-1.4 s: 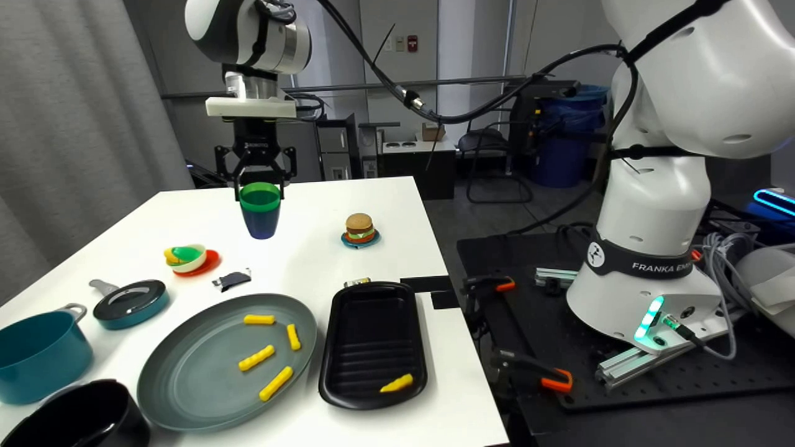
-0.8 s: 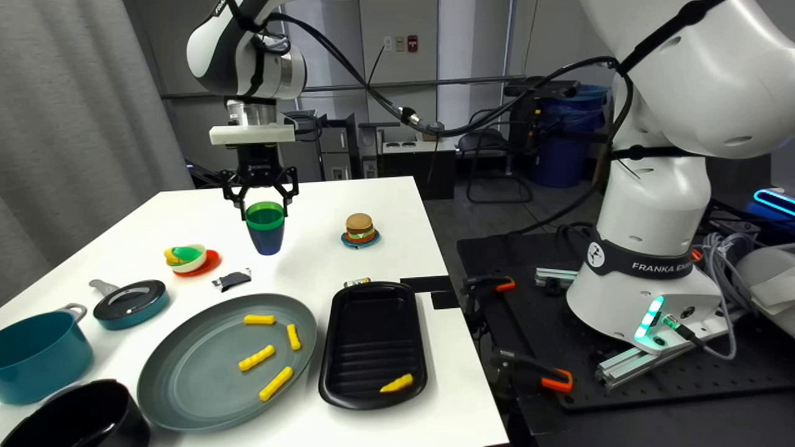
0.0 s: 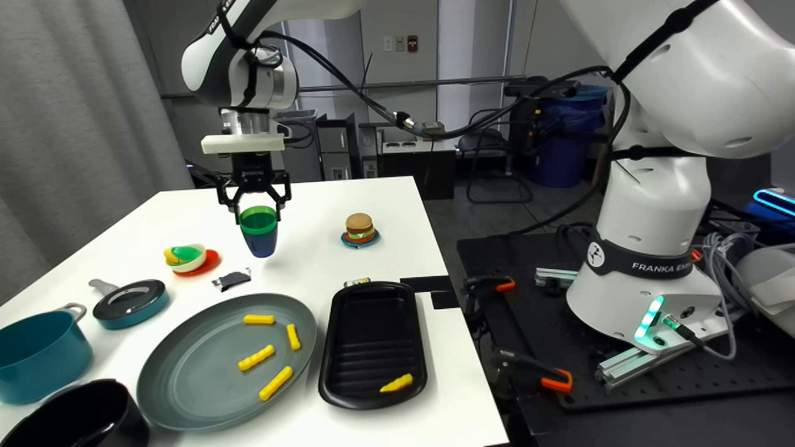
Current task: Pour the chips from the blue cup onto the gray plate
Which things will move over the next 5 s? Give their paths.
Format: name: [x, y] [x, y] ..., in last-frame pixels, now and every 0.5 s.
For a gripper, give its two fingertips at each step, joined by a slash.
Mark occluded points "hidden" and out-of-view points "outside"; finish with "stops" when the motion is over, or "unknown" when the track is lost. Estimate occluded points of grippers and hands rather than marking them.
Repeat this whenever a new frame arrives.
gripper: [279, 220]/[244, 223] [280, 224]/[245, 227] [279, 225]/[245, 228] [282, 222]/[242, 227] [282, 216]/[242, 220] [282, 206]/[241, 210] [299, 198]/[259, 205] [329, 209]/[296, 224] [345, 212]/[322, 234] [364, 212]/[353, 237] [382, 218]/[380, 240]

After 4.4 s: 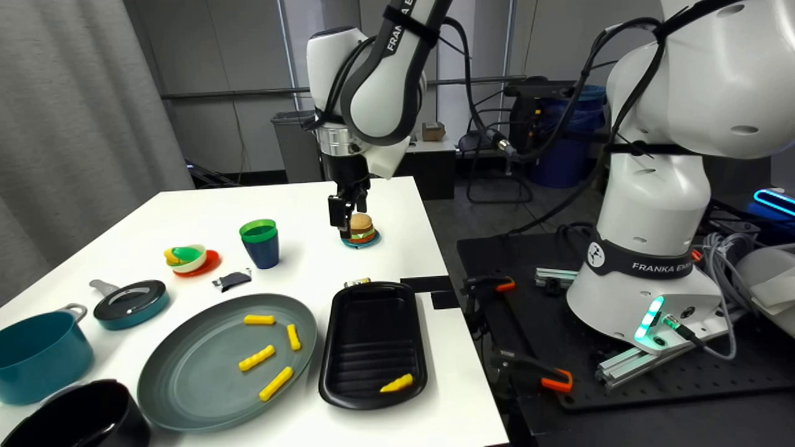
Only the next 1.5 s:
gripper: [360, 211]/[346, 236] [379, 217]/[375, 241] [390, 212]/[392, 231] [391, 214]/[393, 233]

